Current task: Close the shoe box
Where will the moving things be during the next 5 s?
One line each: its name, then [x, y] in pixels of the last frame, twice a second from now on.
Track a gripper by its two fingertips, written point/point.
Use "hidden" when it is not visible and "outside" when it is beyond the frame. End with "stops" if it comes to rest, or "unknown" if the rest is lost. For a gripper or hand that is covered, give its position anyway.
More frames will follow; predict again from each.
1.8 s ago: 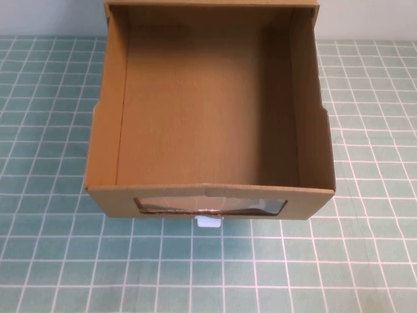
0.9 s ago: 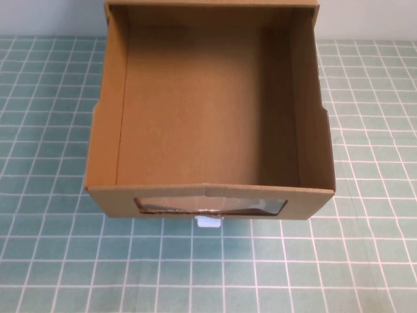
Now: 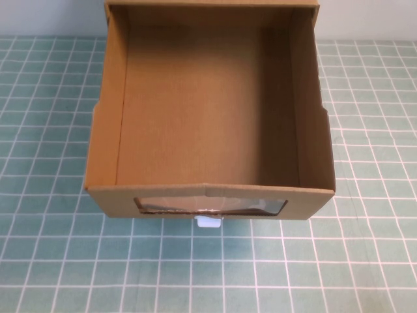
brown cardboard shoe box drawer: [209, 112] [209, 112] [209, 112] [209, 112] [210, 112] [210, 112] [210, 112] [210, 112] [211, 104] [212, 94] [212, 84]
right gripper: outside outside outside outside outside outside outside [367, 219]/[369, 233] [305, 190]/[307, 203] [228, 153]/[230, 166] [201, 116]/[203, 128]

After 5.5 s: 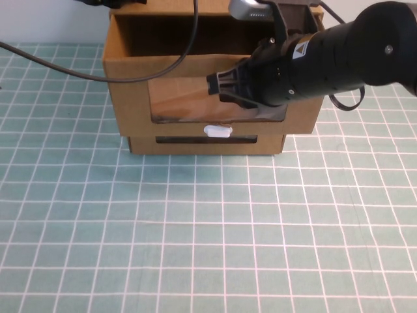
brown cardboard shoe box drawer: [212, 73] [212, 67] [212, 61] [212, 58] [212, 54] [212, 52] [212, 50] [212, 46] stops
left gripper: [143, 0]/[145, 3] [144, 0]/[146, 3] [144, 0]/[146, 3] [144, 0]/[146, 3] [144, 0]/[146, 2] outside outside [5, 68]/[16, 76] [7, 174]/[17, 180] [9, 257]/[19, 262] [9, 263]/[19, 267]
right gripper: [208, 78]/[210, 91] [208, 51]/[209, 64] [207, 24]/[207, 37] [204, 17]/[204, 30] [204, 19]/[204, 33] [202, 23]/[203, 37] outside outside outside [413, 272]/[409, 281] [408, 278]/[401, 291]

